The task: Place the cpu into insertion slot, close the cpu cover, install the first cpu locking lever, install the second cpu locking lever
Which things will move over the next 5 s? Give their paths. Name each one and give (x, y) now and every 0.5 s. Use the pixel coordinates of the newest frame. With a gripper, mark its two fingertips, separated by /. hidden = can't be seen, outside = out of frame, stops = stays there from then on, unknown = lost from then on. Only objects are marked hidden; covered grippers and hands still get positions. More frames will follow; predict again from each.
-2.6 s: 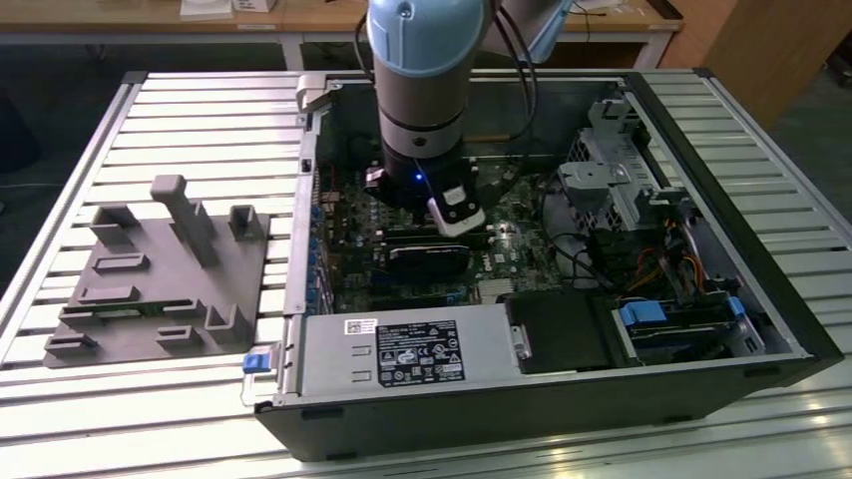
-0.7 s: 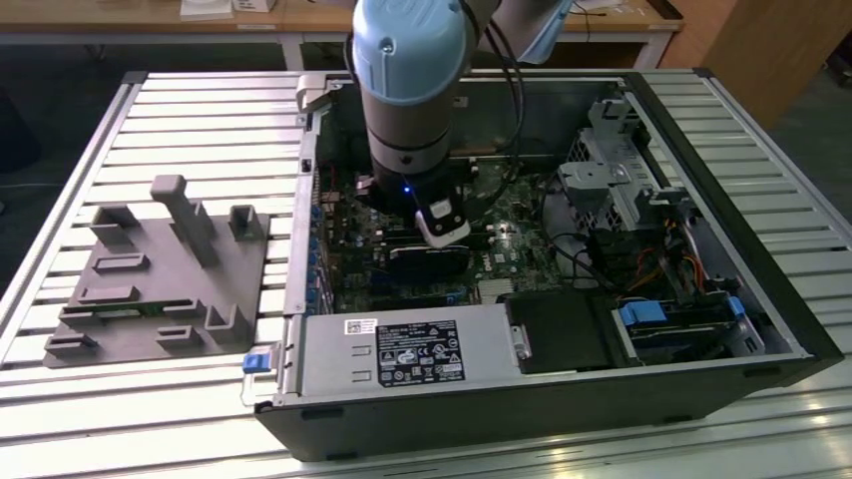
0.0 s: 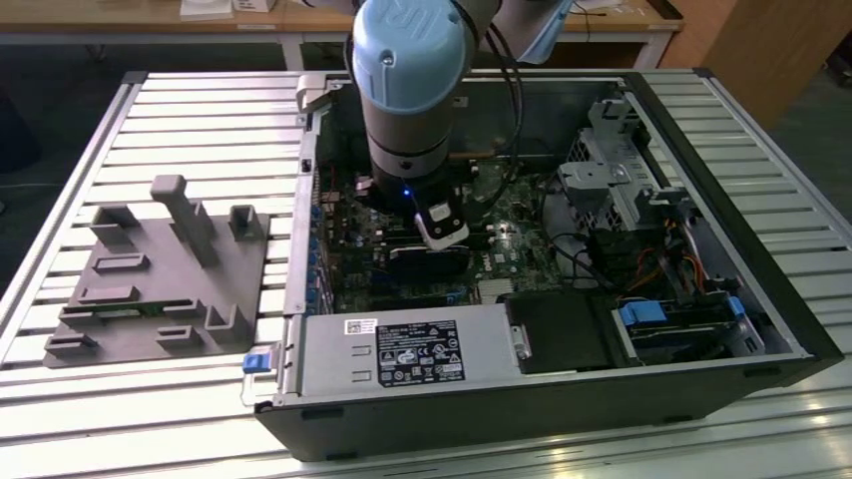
gripper: (412, 228)/(412, 228) (412, 229)/(412, 229) (412, 230)/(412, 230) (412, 226)/(412, 226) (412, 222)/(412, 222) (413, 222)/(412, 222) (415, 227)/(414, 227) (426, 226)/(425, 226) (436, 225)/(435, 225) (442, 222)/(441, 222) (442, 216)/(442, 216)

